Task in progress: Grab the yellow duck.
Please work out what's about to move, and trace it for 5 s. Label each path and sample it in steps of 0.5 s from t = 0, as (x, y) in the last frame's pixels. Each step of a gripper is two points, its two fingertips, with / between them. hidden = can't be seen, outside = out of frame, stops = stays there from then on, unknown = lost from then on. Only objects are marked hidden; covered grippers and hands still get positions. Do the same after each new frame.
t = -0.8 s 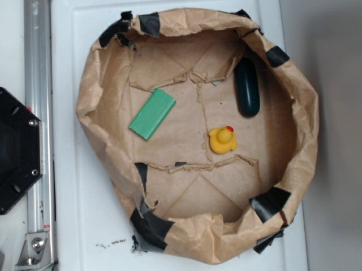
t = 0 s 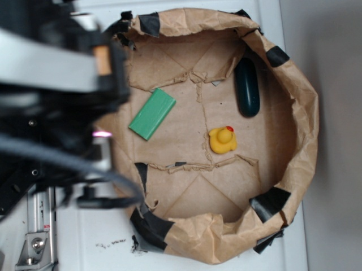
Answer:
yellow rubber duck: (223, 140) (223, 140) (223, 140) (223, 140) (223, 140) hidden hidden (222, 140) (222, 140) (207, 140) (197, 140)
black robot gripper: (97, 176)/(88, 51) (153, 156)/(145, 64) (209, 135)/(203, 76) (217, 146)/(211, 88) (220, 142)/(209, 76) (222, 148)/(215, 89) (224, 154)/(221, 102) (224, 157)/(223, 107) (226, 160)/(227, 111) (219, 171)/(218, 121) (202, 176)/(204, 125)

